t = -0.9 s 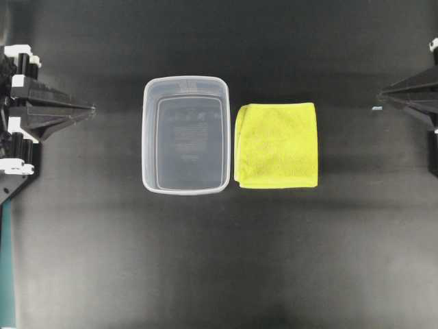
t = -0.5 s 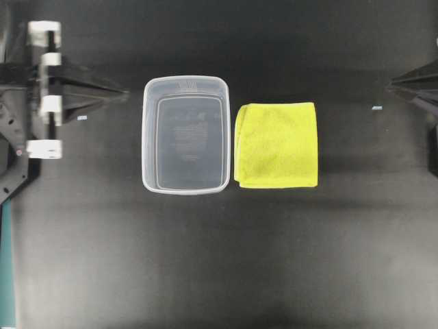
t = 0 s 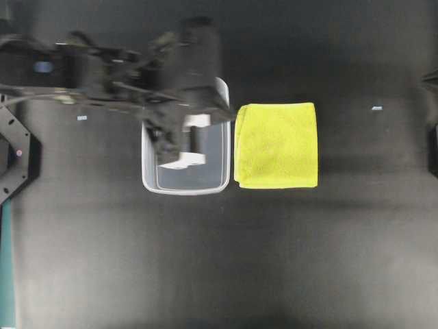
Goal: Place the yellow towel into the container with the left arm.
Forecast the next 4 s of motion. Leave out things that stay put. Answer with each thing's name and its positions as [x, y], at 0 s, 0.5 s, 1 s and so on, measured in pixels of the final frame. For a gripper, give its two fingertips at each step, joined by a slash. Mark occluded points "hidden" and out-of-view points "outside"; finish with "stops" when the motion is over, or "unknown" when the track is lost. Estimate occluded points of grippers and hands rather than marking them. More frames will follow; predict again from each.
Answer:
yellow towel: [276, 145] [276, 145] [276, 145] [279, 147] [297, 149] [225, 130] [185, 127] [191, 132] [192, 130]
robot's left gripper: [232, 108]/[232, 114] [270, 95]/[269, 142] [273, 120]/[270, 162] [277, 134]/[274, 165] [291, 146]/[290, 153] [233, 111]/[232, 120] [169, 114]/[168, 122] [179, 123]/[178, 130] [179, 121]/[178, 128]
robot's right gripper: [427, 84]/[427, 71] outside outside outside outside outside outside stops

